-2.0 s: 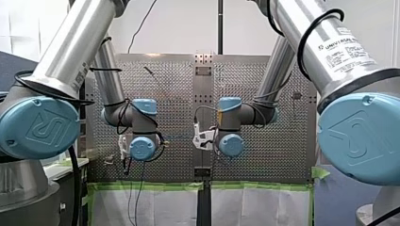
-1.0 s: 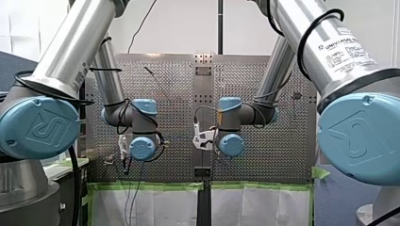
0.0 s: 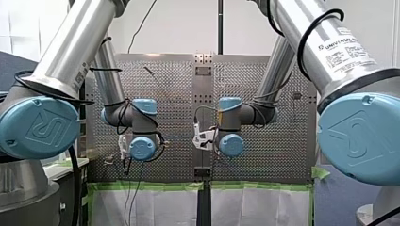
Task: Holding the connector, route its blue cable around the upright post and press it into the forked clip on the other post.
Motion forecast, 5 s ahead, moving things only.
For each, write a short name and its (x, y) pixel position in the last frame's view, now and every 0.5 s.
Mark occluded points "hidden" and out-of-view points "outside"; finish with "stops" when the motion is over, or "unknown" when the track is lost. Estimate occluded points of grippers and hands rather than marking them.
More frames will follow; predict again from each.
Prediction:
blue cable with connector: (148, 164) (147, 163) (146, 162) (142, 162) (139, 158) (140, 150) (140, 138) (140, 126) (140, 119) (140, 112) (139, 108)
robot's left gripper: (157, 138) (157, 138) (157, 138) (155, 137) (155, 135) (151, 122) (147, 104) (144, 84) (141, 60) (141, 55) (136, 48)
robot's right gripper: (214, 133) (215, 133) (215, 133) (218, 142) (220, 146) (214, 124) (211, 99) (210, 72) (204, 61) (196, 65) (193, 53)

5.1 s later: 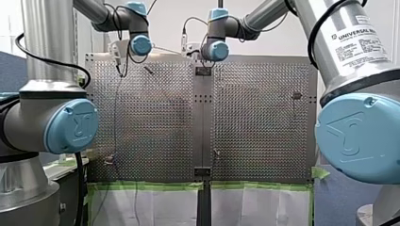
blue cable with connector: (139, 107) (137, 109) (136, 110) (136, 113) (136, 115) (136, 117) (137, 120) (137, 122) (138, 126) (140, 127) (141, 130)
robot's left gripper: (135, 47) (130, 51) (126, 55) (130, 61) (130, 67) (134, 71) (134, 76) (134, 80) (138, 87) stops
robot's right gripper: (193, 52) (192, 52) (191, 58) (193, 64) (195, 66) (195, 67) (195, 75) (193, 94) (195, 107) (198, 116) (201, 140)

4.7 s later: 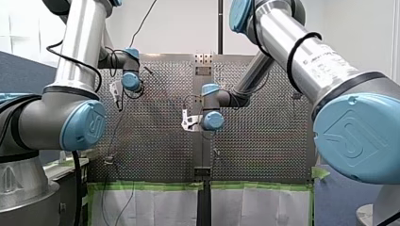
robot's right gripper: (199, 124) (205, 149) (215, 161) stops

